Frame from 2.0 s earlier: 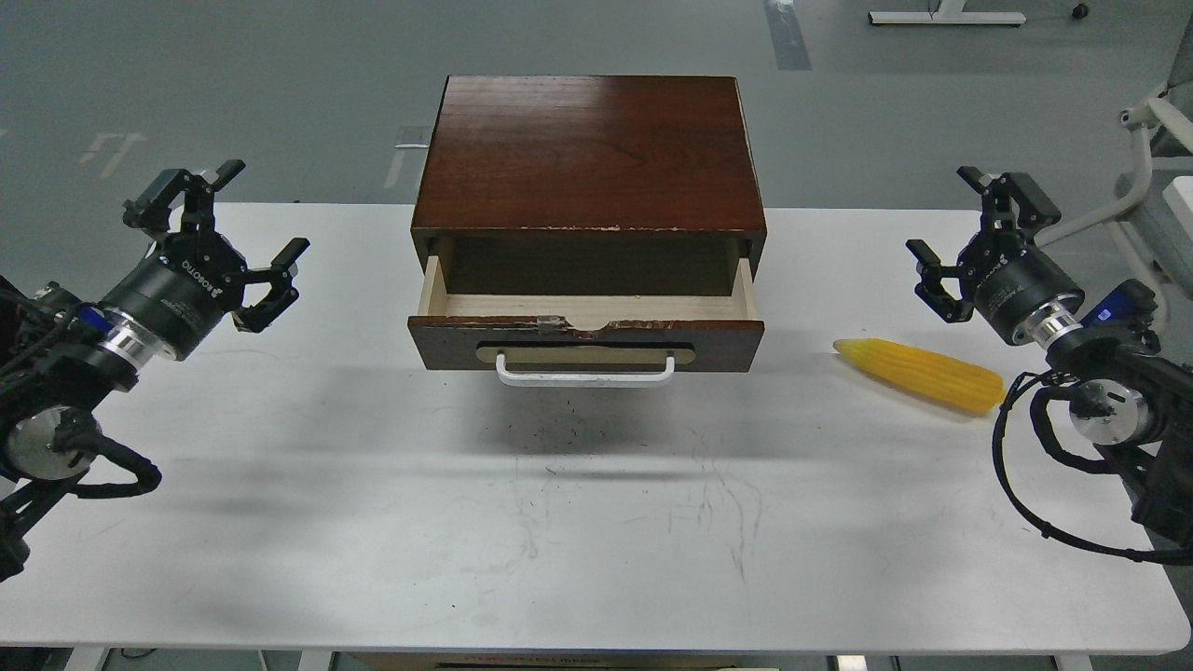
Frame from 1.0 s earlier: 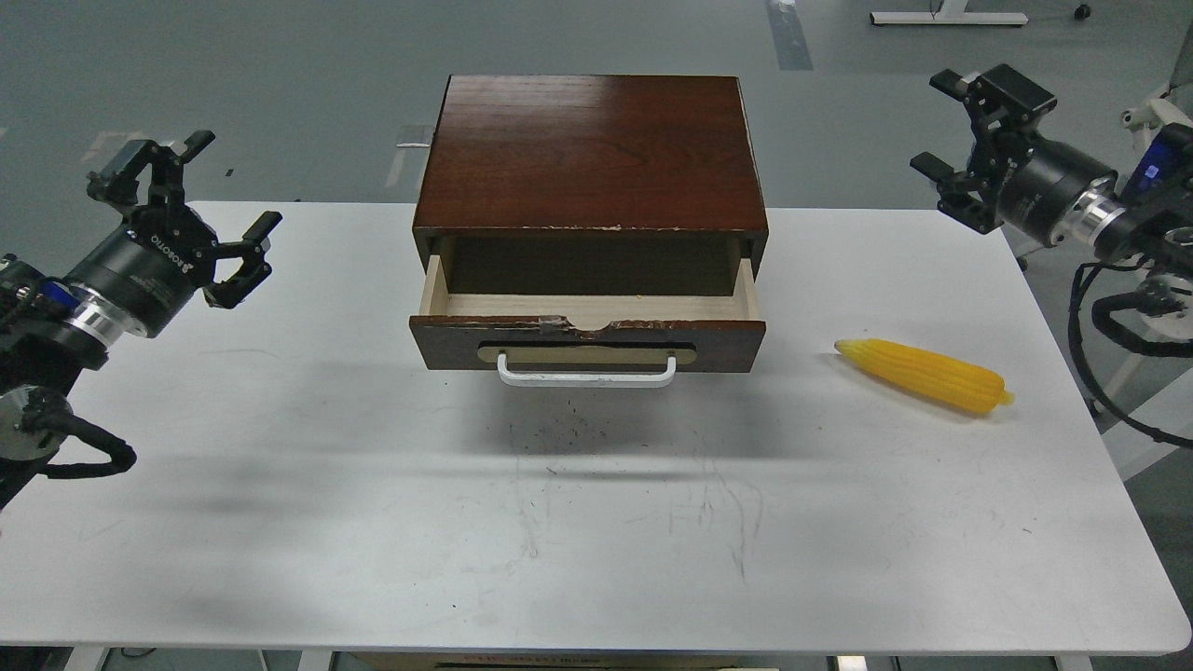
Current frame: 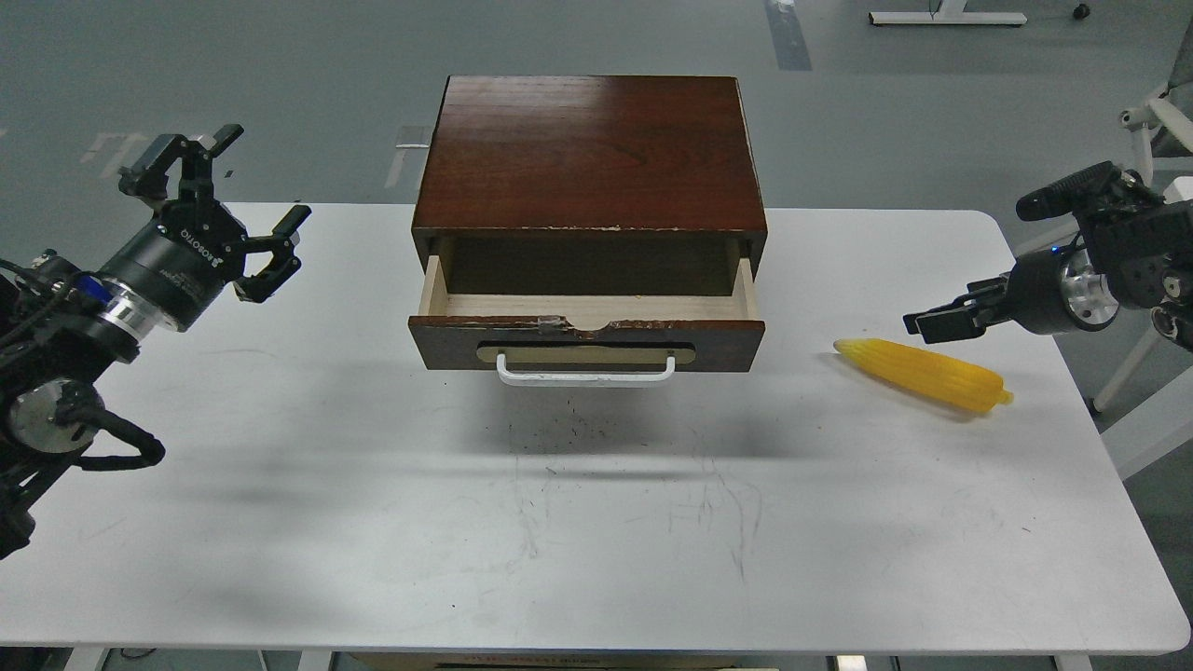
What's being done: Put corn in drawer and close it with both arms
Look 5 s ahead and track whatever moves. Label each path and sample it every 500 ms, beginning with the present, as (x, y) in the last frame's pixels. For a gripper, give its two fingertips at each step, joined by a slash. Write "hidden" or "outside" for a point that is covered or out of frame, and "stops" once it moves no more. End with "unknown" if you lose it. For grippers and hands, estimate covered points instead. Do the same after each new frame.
yellow corn cob: (923, 375) (923, 375) (924, 373) (926, 371) (841, 171) (610, 170) (580, 249) (583, 271) (577, 304) (585, 309) (585, 309)
robot's left gripper: (209, 117)/(279, 189) (215, 119)/(285, 191) (211, 118)/(281, 190) (211, 119)/(280, 191) (207, 117)/(277, 190) (183, 108)/(255, 182) (159, 100)/(234, 175) (154, 98)/(230, 173) (154, 98)/(230, 173) (161, 101)/(235, 176) (185, 111)/(257, 185)
robot's right gripper: (909, 326)/(969, 297) (890, 362)/(944, 325) (895, 386)/(947, 351) (935, 381)/(939, 378) (841, 175)/(846, 172) (627, 194)/(630, 188) (608, 259)/(610, 251) (611, 300)/(620, 239) (596, 265)/(615, 183) (705, 28)/(761, 34) (914, 96)/(887, 168)

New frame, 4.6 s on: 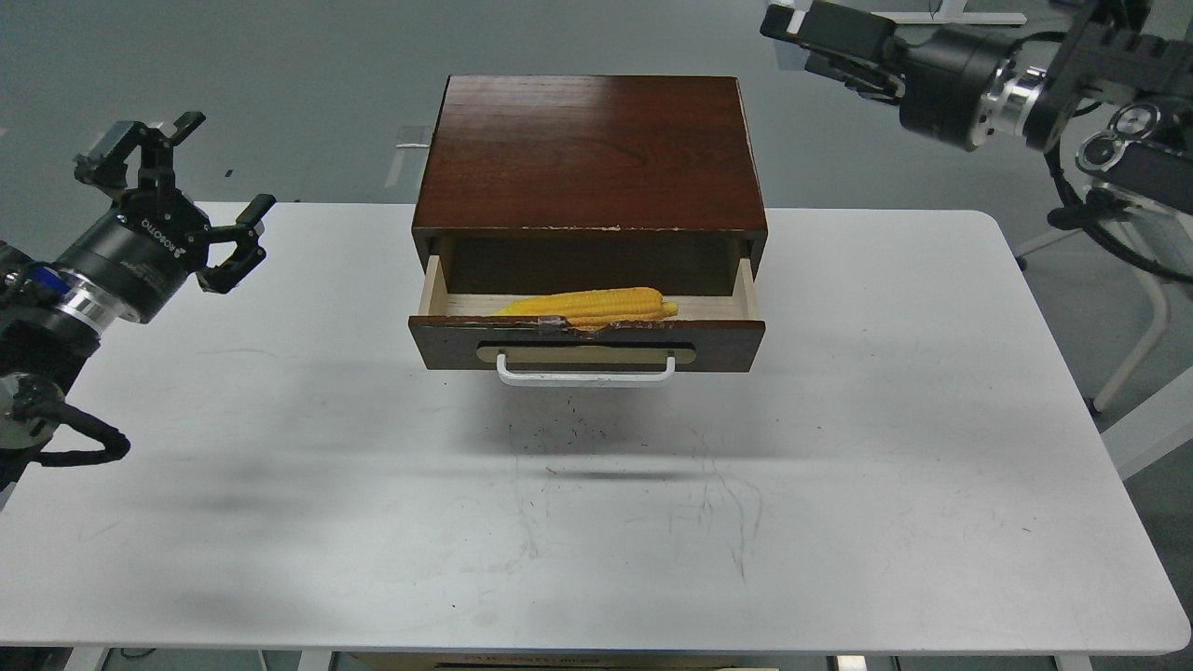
robot's left gripper: (166, 103)/(240, 177) (188, 112)/(259, 185) outside/(225, 69) (513, 43)/(510, 52) (610, 300)/(610, 300) (625, 398)/(625, 398) (622, 424)/(622, 424) (581, 404)/(581, 404) (543, 398)/(543, 398) (536, 389)/(536, 389) (524, 368)/(524, 368)
robot's right gripper: (785, 16)/(819, 61) (921, 126)/(884, 196) (902, 177)/(865, 242) (907, 186)/(871, 251) (907, 192)/(872, 257) (911, 190)/(875, 255) (926, 184)/(888, 250) stops

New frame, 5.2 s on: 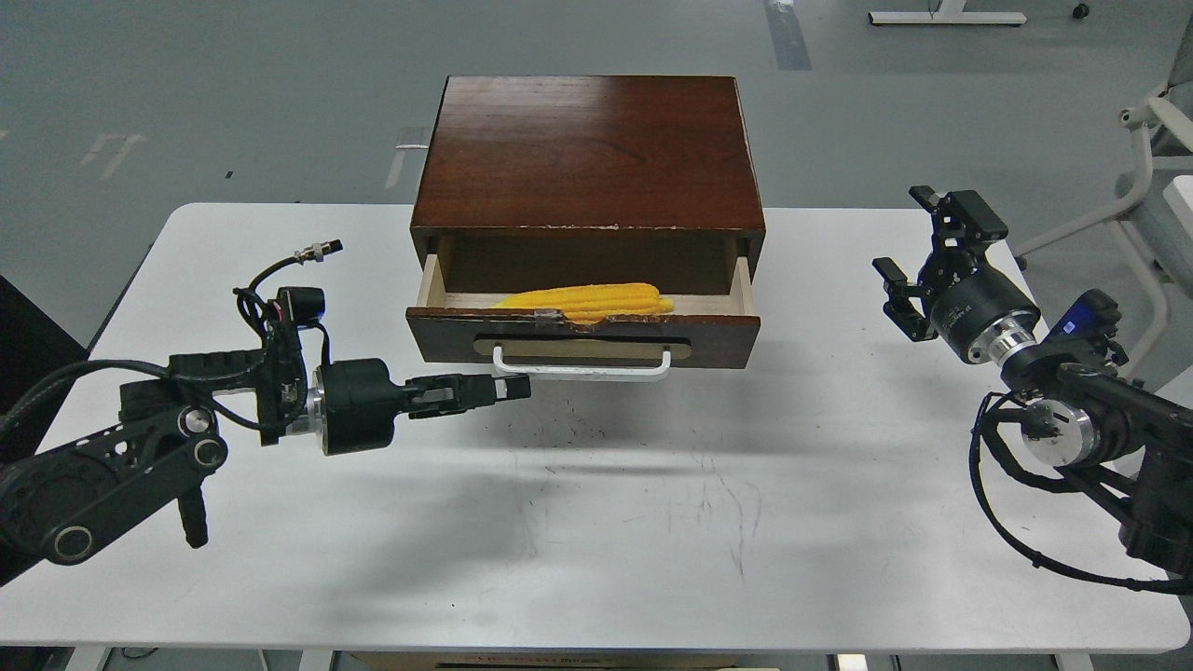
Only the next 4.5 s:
yellow corn cob: (582, 304) (580, 291) (579, 279) (578, 268) hidden hidden hidden hidden hidden hidden
wooden drawer with white handle: (583, 311) (580, 300) (582, 288) (584, 275) (586, 267) (588, 262) stops
robot's left gripper: (519, 362)/(519, 362) (507, 347)/(507, 347) (517, 334)/(517, 334) (512, 311)/(512, 311) (506, 294)/(506, 294) (505, 289)/(505, 289) (503, 281)/(503, 281) (490, 244)/(481, 256) (217, 44)/(270, 128) (150, 192)/(206, 261)

